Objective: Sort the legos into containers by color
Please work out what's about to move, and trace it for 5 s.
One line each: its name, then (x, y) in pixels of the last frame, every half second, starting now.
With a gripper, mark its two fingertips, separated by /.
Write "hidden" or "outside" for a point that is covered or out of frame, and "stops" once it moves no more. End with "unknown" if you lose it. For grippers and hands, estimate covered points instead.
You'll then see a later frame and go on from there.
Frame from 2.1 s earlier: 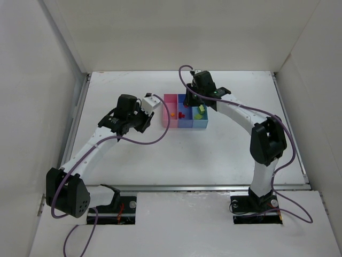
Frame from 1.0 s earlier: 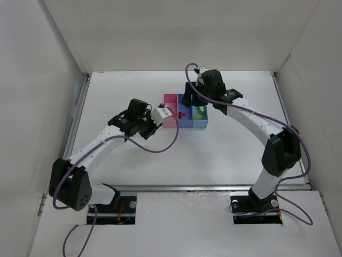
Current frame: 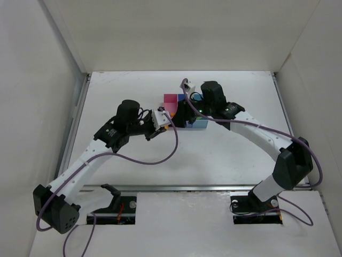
orange lego: (166, 127) hidden hidden hidden (160, 155) hidden hidden (163, 144) (168, 126) (170, 120) hidden
robot's left gripper: (165, 126)/(166, 129) (160, 141)/(161, 144) (159, 153)/(160, 156) (159, 148)/(163, 158) (152, 149)/(155, 158) (155, 151)/(158, 160) (157, 151)/(159, 156) (158, 152)/(159, 154) (167, 121)/(168, 124) stops
robot's right gripper: (168, 124)/(173, 120) (183, 112)/(192, 111) (195, 109)/(206, 110) (196, 109)/(207, 110) (197, 108)/(208, 108) (198, 108)/(208, 108) (198, 108)/(208, 108) (195, 110)/(205, 110) (179, 124)/(186, 123) (170, 118)/(177, 117) (171, 119)/(173, 119)

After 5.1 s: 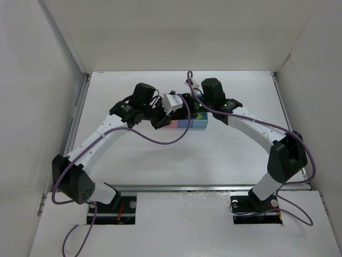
orange lego: hidden (178, 118) (186, 108) (180, 109) (174, 110) stops
robot's left gripper: (169, 120)/(171, 123) (169, 122)/(170, 125) (161, 131)/(162, 134) (158, 128)/(160, 130) (158, 127)/(160, 130) (162, 126)/(163, 129) (157, 152)/(158, 154) (159, 146)/(163, 156) (155, 150)/(158, 157) (156, 150)/(158, 156) (158, 150)/(159, 154)
robot's right gripper: (171, 118)/(172, 118) (178, 115)/(179, 115) (185, 106)/(187, 106) (167, 104)/(170, 104) (166, 108)/(173, 107) (176, 108)/(183, 107) (187, 115)/(195, 115) (188, 114)/(196, 114) stops

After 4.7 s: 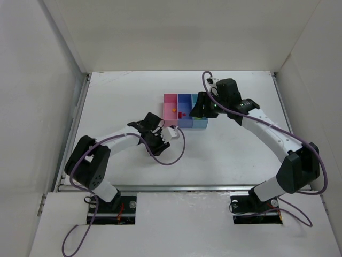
small red lego: hidden hidden (161, 152) (170, 127) (172, 120) (173, 122) (174, 122) (174, 122) (179, 125) (179, 126) (161, 140)
robot's left gripper: (157, 149)/(160, 155) (158, 151)/(159, 154) (158, 151)/(159, 154) (168, 124)/(169, 127) (170, 121)/(171, 124) (172, 122)/(173, 125) (172, 122)/(173, 125) (171, 121)/(173, 124) (177, 124)/(178, 127) (179, 123)/(180, 126) (158, 141)/(159, 144)
robot's right gripper: (190, 114)/(198, 114) (190, 114)/(199, 114) (191, 116)/(199, 116) (180, 123)/(188, 123) (172, 120)/(178, 120) (172, 119)/(175, 119) (172, 119)/(175, 119) (173, 119)/(175, 119) (181, 121)/(182, 121) (184, 120)/(185, 121) (201, 107)/(201, 107)

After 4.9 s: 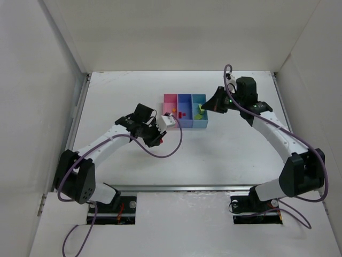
small red lego: (161, 141) (166, 128) (169, 121) (172, 119) (172, 119) hidden (191, 118) (198, 117) (199, 109) (194, 103) (189, 108)
robot's left gripper: (158, 141)/(160, 144) (163, 130)/(164, 132) (169, 121)/(170, 124) (170, 119)/(171, 122) (170, 119)/(171, 122) (169, 119)/(170, 122) (171, 119)/(172, 122) (156, 136)/(156, 137) (156, 132)/(157, 134) (150, 127)/(157, 135) (145, 126)/(153, 134)
robot's right gripper: (201, 107)/(201, 107) (183, 115)/(189, 116) (172, 118)/(177, 118) (170, 118)/(174, 118) (169, 116)/(171, 117) (170, 117)/(172, 118) (174, 118)/(176, 118) (203, 115)/(204, 116) (203, 115)/(204, 116) (189, 94)/(192, 94) (187, 106)/(194, 105)

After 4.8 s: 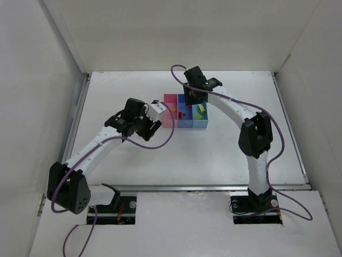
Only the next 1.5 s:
small red lego: (190, 107) (188, 110) (186, 114) (184, 118)
robot's left gripper: (145, 125)/(153, 134) (145, 126)/(153, 134) (131, 120)/(143, 127) (103, 115)/(118, 115)
robot's right gripper: (188, 103)/(193, 103) (187, 103)/(195, 102) (264, 92)/(283, 101) (286, 106)/(306, 121)

